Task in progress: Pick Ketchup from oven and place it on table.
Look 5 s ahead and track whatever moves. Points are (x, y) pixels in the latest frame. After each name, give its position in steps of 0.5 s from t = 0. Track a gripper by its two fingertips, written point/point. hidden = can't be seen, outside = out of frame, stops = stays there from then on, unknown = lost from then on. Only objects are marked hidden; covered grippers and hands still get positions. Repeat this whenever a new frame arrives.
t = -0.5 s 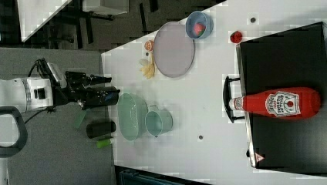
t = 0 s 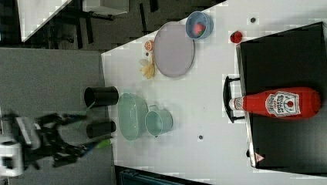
red ketchup bottle: (278, 103) (278, 103) (278, 103) (278, 103) (278, 103) (279, 103) (261, 101) (174, 87) (170, 89) (173, 91) (192, 96)
black robot gripper: (87, 117)/(100, 142) (141, 104)/(152, 133) (195, 91)/(204, 125) (231, 85)/(239, 122) (256, 85)/(262, 122) (276, 86)/(280, 121) (255, 88)/(259, 115) (169, 78)/(178, 103) (167, 83)/(177, 100) (172, 88)/(181, 99) (187, 90)/(193, 106)

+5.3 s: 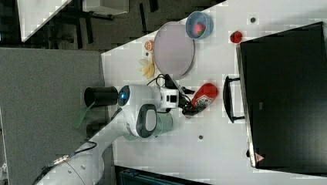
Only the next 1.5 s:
black robot gripper: (195, 91)/(200, 110) (165, 91)/(173, 112) (136, 91)/(145, 114) (109, 91)/(121, 116)

